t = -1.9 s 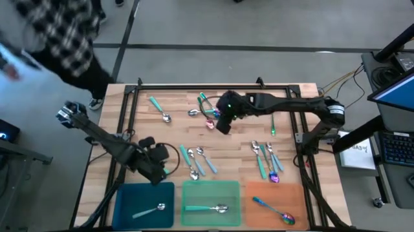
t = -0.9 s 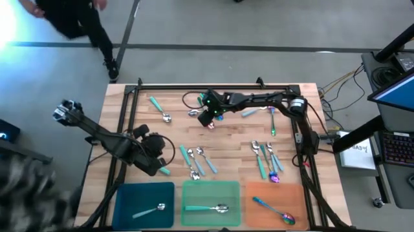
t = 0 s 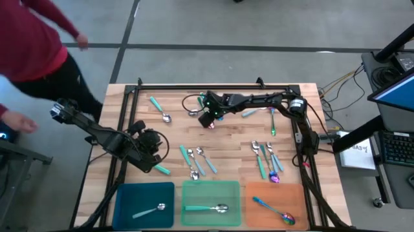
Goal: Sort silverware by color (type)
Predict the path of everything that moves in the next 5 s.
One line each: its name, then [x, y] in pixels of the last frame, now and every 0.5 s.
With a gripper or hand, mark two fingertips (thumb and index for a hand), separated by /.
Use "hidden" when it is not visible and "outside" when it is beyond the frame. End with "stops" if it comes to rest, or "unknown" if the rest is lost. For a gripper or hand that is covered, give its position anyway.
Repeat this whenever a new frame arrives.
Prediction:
iridescent spoon with pink bowl: [206, 114] [206, 114] [203, 113] [204, 115] [206, 117] [207, 119] [205, 118] [212, 131] [237, 163] [266, 198] [269, 198]
hand on the left: [34, 123]/[35, 130] [67, 145]/[63, 159] [48, 215]/[43, 228] outside outside outside outside outside outside outside outside
robot's left gripper: [160, 137]/[162, 141] [159, 136]/[161, 140] [157, 135]/[159, 139] [155, 134]/[157, 138] [154, 133]/[156, 137] [154, 133]/[157, 137] [155, 133]/[157, 137] [157, 135]/[160, 139] [166, 142]/[168, 145] [174, 145]/[176, 149] [180, 150]/[182, 154]
robot's right gripper: [206, 117]/[209, 114] [206, 119]/[209, 116] [203, 119]/[206, 116] [207, 123]/[210, 120] [206, 121]/[209, 118] [208, 121]/[211, 118] [208, 119]/[208, 119] [213, 130]/[213, 129] [245, 175]/[245, 175] [275, 201]/[275, 201] [276, 203]/[276, 200]

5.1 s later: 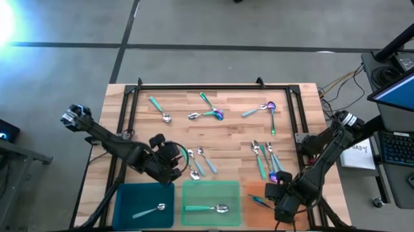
mint-handled silver spoon: [189, 162] [189, 162] [189, 162] [189, 162] [191, 162] [191, 161] [191, 160] [190, 157] [191, 157] [196, 174] [201, 191]
small blue-handled spoon: [196, 162] [196, 162] [196, 162] [196, 162] [198, 162] [199, 162] [199, 162] [200, 161] [203, 158] stops
robot's left gripper: [180, 151]/[182, 155] [180, 156]/[181, 161] [180, 152]/[180, 156] [184, 159]/[183, 163] [185, 161]/[184, 164] [193, 162]/[192, 164] [195, 159]/[193, 161] [190, 158]/[188, 160] [190, 160]/[189, 161] [195, 160]/[195, 161] [200, 193]/[199, 194]
robot's right gripper: [276, 203]/[276, 200] [271, 199]/[271, 193] [257, 177]/[257, 172] [253, 169]/[253, 164] [253, 169]/[253, 164] [252, 169]/[253, 164] [252, 169]/[252, 164] [252, 169]/[252, 164] [252, 169]/[252, 164] [254, 169]/[254, 164] [261, 166]/[261, 160]

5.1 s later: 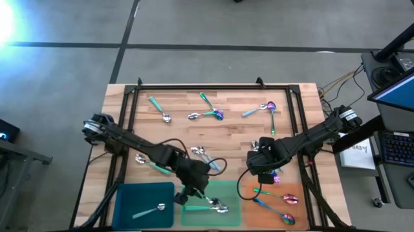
mint-handled silver spoon: [202, 195] [209, 203] stops
robot's left gripper: [203, 195]/[202, 198] [207, 189]/[206, 191] [203, 170]/[202, 172] [201, 160]/[201, 162] [189, 153]/[189, 155] [184, 146]/[185, 148] [190, 144]/[190, 145] [189, 136]/[190, 138] [189, 136]/[189, 138] [188, 136]/[189, 138] [187, 141]/[187, 143]
robot's right gripper: [261, 166]/[261, 160] [261, 166]/[261, 160] [259, 166]/[259, 161] [254, 163]/[255, 158] [232, 154]/[233, 149] [217, 146]/[218, 142] [231, 134]/[232, 130] [242, 114]/[244, 109] [248, 113]/[248, 108] stops

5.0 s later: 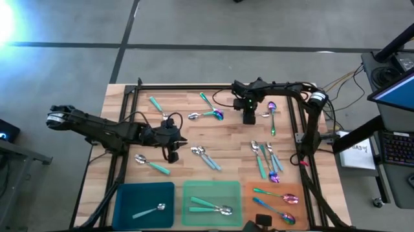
small blue-handled spoon: [256, 113] [245, 112] [223, 121] [199, 133] [196, 136] [194, 139] [193, 139] [189, 145] [177, 156] [157, 171] hidden
robot's left gripper: [187, 141]/[187, 143] [190, 141]/[190, 143] [190, 136]/[190, 138] [189, 135]/[190, 137] [192, 135]/[193, 142] [195, 136]/[196, 141] [202, 140]/[202, 140] [200, 144]/[200, 145] [187, 158]/[187, 159] [155, 184]/[156, 184] [144, 199]/[145, 201]
robot's right gripper: [247, 112]/[247, 111] [240, 106]/[240, 105] [210, 114]/[210, 114] [192, 134]/[192, 133] [190, 136]/[190, 135] [190, 138]/[189, 137] [191, 138]/[190, 137] [199, 142]/[197, 136] [224, 141]/[224, 136] [231, 142]/[232, 137] [234, 141]/[235, 137]

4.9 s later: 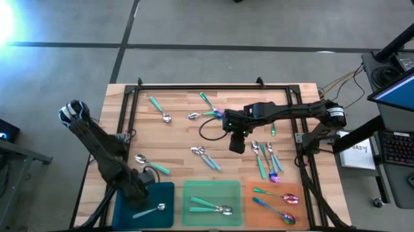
iridescent spoon with purple bowl: [272, 118] [272, 118] [272, 118] [272, 118] [272, 118] [272, 118] [269, 117] [266, 115] [245, 104] [228, 114] [219, 118]
robot's left gripper: [146, 197]/[146, 198] [143, 196]/[145, 199] [154, 185]/[155, 188] [152, 179]/[152, 183] [152, 178]/[152, 181] [152, 176]/[153, 179] [154, 175]/[154, 178] [163, 167]/[163, 171] [170, 145]/[172, 148] [170, 128]/[173, 131] [177, 130]/[179, 132]
robot's right gripper: [232, 141]/[233, 136] [240, 140]/[242, 135] [252, 130]/[255, 126] [266, 123]/[269, 121] [270, 119]/[274, 118] [272, 122]/[276, 120] [273, 123]/[274, 122] [269, 119]/[269, 119] [246, 109]/[246, 109] [223, 117]/[223, 117] [219, 126]/[219, 126]

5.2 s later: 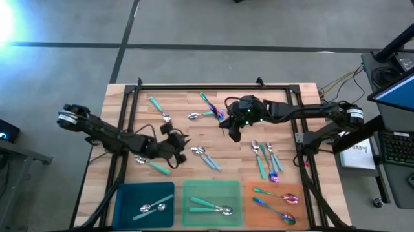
iridescent spoon with purple bowl: [217, 119] [222, 140] [236, 173] [260, 193] [272, 195] stops
mint-handled silver spoon: [259, 160] [259, 160] [259, 160] [259, 160] [259, 160] [259, 160] [259, 160] [260, 160] [260, 160] [243, 149] [225, 139]
hand on the right: outside outside outside outside [35, 185]/[41, 191] [71, 96]/[76, 95] outside outside outside outside outside
robot's left gripper: [189, 136]/[190, 139] [191, 131]/[192, 134] [187, 128]/[188, 131] [186, 125]/[187, 128] [185, 124]/[186, 127] [185, 124]/[186, 127] [185, 124]/[186, 127] [186, 125]/[187, 128] [186, 125]/[187, 128] [188, 128]/[189, 131] [193, 133]/[193, 136]
robot's right gripper: [219, 125]/[219, 125] [224, 145]/[224, 145] [243, 187]/[243, 187] [273, 207]/[273, 206] [282, 207]/[283, 205] [260, 178]/[262, 174] [255, 155]/[259, 152] [255, 160]/[259, 157] [257, 161]/[261, 158] [257, 160]/[258, 160] [226, 141]/[226, 141]

